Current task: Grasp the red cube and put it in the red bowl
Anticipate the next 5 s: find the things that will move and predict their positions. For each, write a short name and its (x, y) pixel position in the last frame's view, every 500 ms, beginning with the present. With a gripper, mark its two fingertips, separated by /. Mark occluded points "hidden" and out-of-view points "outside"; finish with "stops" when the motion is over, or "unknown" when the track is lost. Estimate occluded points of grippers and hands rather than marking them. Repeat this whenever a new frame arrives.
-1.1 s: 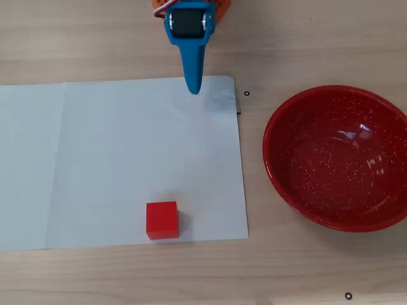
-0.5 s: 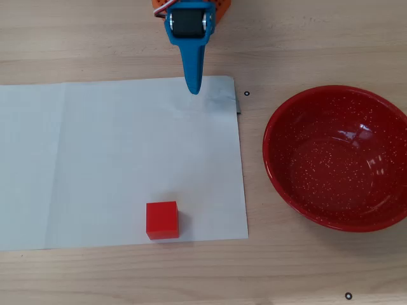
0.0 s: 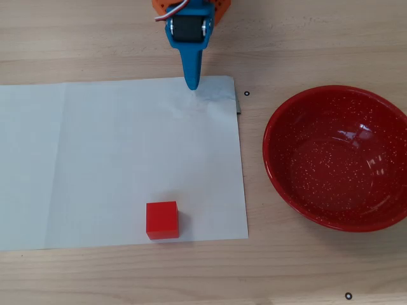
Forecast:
red cube: (162, 220) (162, 220) (162, 220) (162, 220) (162, 220) (162, 220) (162, 220) (162, 220) (162, 220) (162, 220) (163, 205)
blue gripper: (193, 89)/(193, 85) (182, 68)/(183, 65) (167, 65)/(167, 62) (148, 98)/(150, 90) (142, 172)/(146, 130) (137, 234)/(146, 146) (164, 255)/(166, 165) (164, 261)/(166, 174) (161, 263)/(163, 179) (161, 265)/(163, 184) (163, 229)/(163, 186)

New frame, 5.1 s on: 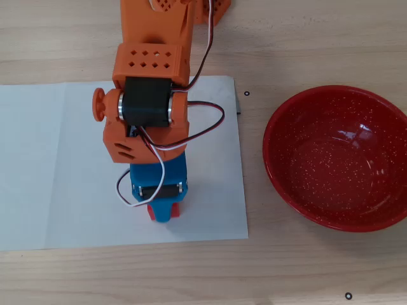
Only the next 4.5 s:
red cube: (163, 201) (168, 170) (174, 138) (261, 112) (368, 88) (350, 134) (332, 180) stops
blue gripper: (163, 220)/(163, 187) (169, 192)/(168, 156) (174, 163)/(173, 125) (268, 136)/(254, 100) (383, 108)/(353, 78) (339, 92)/(322, 74) (295, 76)/(291, 71) (224, 65)/(223, 49) (199, 84)/(199, 67) (198, 98)/(197, 83)

